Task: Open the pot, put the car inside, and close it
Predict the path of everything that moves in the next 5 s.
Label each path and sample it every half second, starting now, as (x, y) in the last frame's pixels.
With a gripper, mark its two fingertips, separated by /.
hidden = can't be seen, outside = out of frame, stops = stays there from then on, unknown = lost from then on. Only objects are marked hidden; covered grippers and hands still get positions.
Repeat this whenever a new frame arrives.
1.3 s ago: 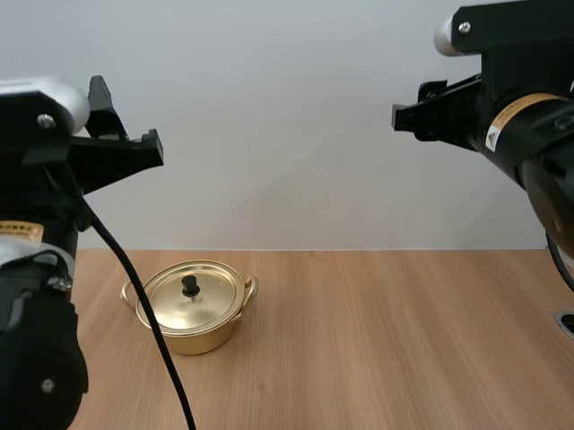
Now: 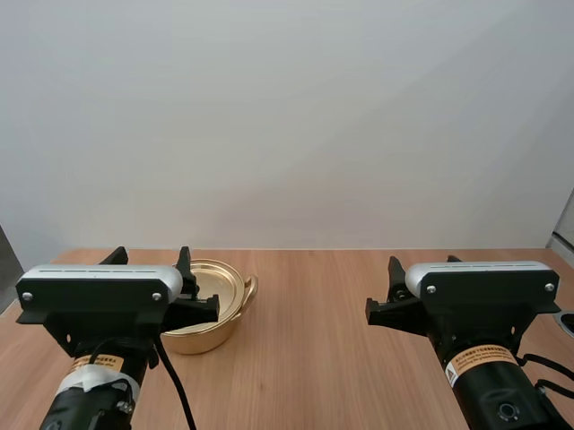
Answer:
robot's left gripper: (121, 248)/(184, 248) (139, 289)/(197, 288) (131, 294)/(188, 286) (135, 312)/(191, 304) (134, 306)/(190, 298) (163, 309)/(164, 309) stops
robot's right gripper: (396, 262)/(454, 263) (411, 309)/(468, 312) (413, 319)/(470, 319) (413, 319)/(470, 319) (413, 319)/(470, 319) (413, 319)/(470, 319) (413, 319)/(470, 319) (408, 316)/(465, 320) (400, 320)/(431, 324) (410, 325)/(410, 325) (410, 320)/(410, 320)

